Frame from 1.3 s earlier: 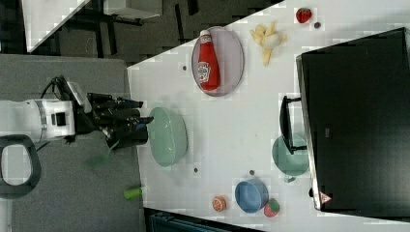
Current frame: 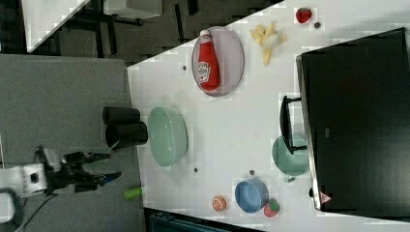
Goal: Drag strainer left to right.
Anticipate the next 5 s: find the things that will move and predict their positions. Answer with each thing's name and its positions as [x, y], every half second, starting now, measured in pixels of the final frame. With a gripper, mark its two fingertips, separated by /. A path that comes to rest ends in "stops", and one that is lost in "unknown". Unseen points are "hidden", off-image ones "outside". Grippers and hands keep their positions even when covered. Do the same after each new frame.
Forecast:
green oval strainer: [168, 137] [168, 136] [169, 135] [170, 134] [172, 133] [175, 132] [189, 124] [203, 121] [215, 120] [230, 117] [240, 118]
black robot gripper: [111, 156]/[122, 174] [137, 154]/[145, 174] [155, 149]/[166, 170] [173, 144]/[187, 166] [179, 140]/[193, 162] [182, 136]/[195, 158] [197, 130]/[209, 154] [212, 126]/[223, 152] [227, 123]/[239, 151] [244, 121]/[253, 150] [256, 121]/[261, 150]

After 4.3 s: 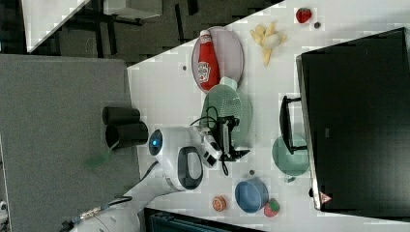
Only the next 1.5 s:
green oval strainer: [226, 117] [237, 118] [242, 118] [241, 120]
black robot gripper: [240, 121]/[250, 151] [252, 121]/[258, 150] [240, 123]/[245, 152] [191, 129]/[200, 159]

